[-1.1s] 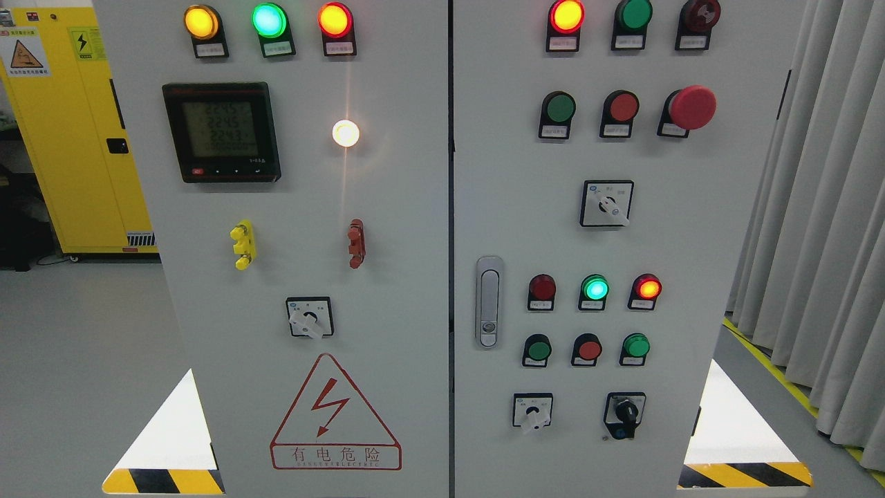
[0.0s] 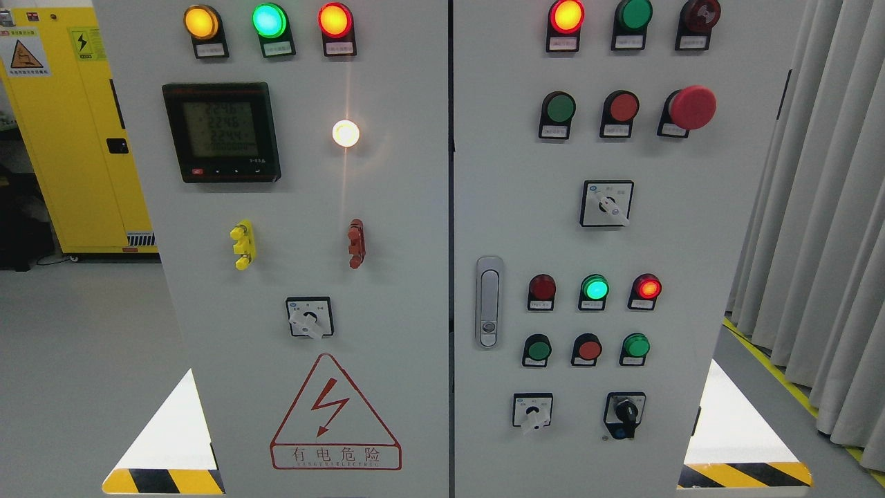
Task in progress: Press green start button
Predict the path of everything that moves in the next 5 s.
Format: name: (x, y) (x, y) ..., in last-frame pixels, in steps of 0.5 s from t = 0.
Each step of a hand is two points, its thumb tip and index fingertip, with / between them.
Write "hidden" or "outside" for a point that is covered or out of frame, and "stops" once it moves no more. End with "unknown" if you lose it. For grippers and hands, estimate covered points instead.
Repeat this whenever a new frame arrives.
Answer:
robot hand: outside outside outside outside outside outside (582, 497)/(571, 426) (564, 482)/(557, 388) (550, 458)/(541, 366) (545, 452)/(538, 362) (543, 447)/(538, 359)

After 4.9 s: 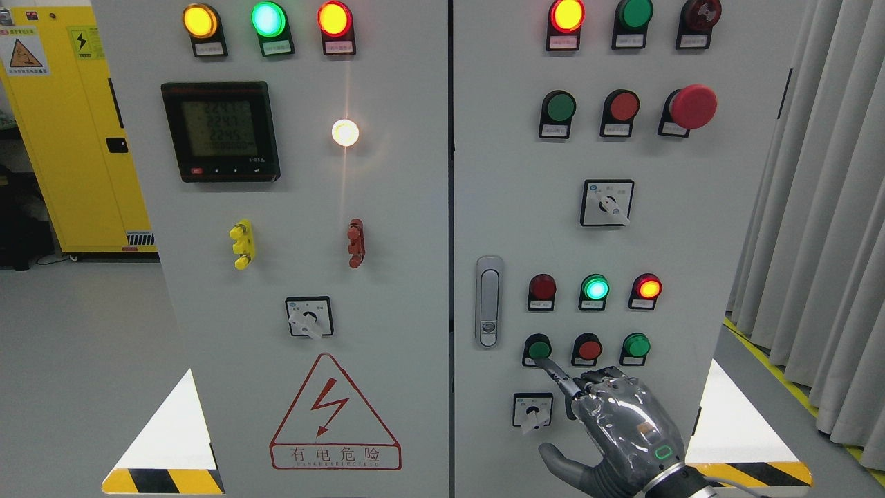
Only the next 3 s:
robot hand: (543, 448)/(538, 360) (543, 443)/(536, 356) (543, 439)/(539, 353) (545, 440)/(541, 354) (550, 448)/(549, 358) (547, 460)/(554, 366) (564, 484)/(553, 394)

